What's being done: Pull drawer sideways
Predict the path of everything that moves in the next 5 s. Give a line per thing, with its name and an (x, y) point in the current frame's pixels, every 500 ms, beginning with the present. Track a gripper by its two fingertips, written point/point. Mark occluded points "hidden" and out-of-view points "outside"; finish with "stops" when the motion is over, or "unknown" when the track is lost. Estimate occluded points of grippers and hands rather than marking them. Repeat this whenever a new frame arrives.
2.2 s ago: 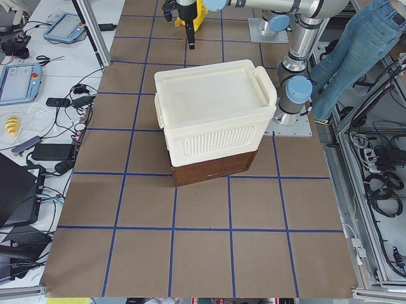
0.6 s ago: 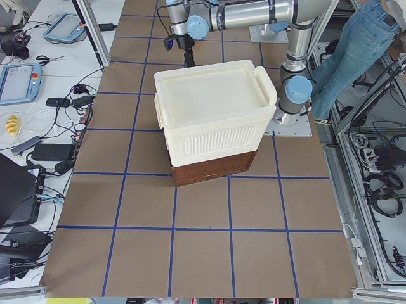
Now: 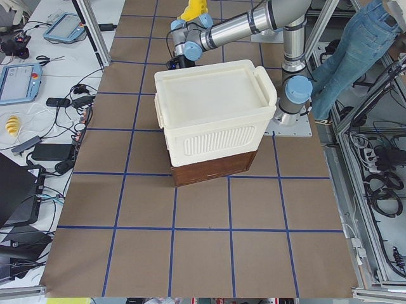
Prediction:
black robot gripper: (193, 91)/(190, 89) (194, 101)/(190, 99) (195, 105)/(190, 104) (195, 106)/(190, 105) (195, 107)/(190, 105) (195, 107)/(190, 105) (194, 106)/(190, 104) (194, 104)/(190, 103) (194, 103)/(190, 102) (194, 101)/(190, 100) (194, 100)/(190, 98)

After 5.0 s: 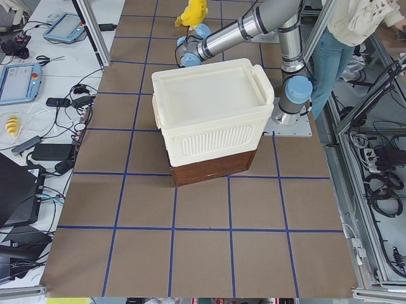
black robot gripper: (194, 99)/(190, 98) (195, 98)/(191, 97) (195, 96)/(192, 95) (196, 95)/(192, 93) (197, 93)/(192, 92) (198, 92)/(193, 91) (196, 87)/(191, 86) (193, 79)/(189, 78) (195, 71)/(191, 69) (197, 62)/(194, 59) (200, 53)/(197, 50)

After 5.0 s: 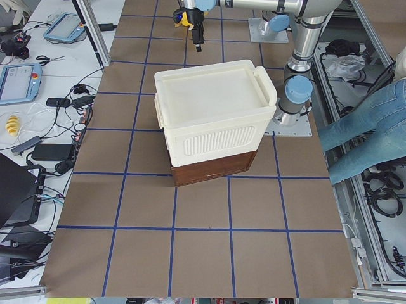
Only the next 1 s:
black robot gripper: (200, 52)/(197, 49) (197, 47)/(196, 45) (195, 42)/(194, 40)

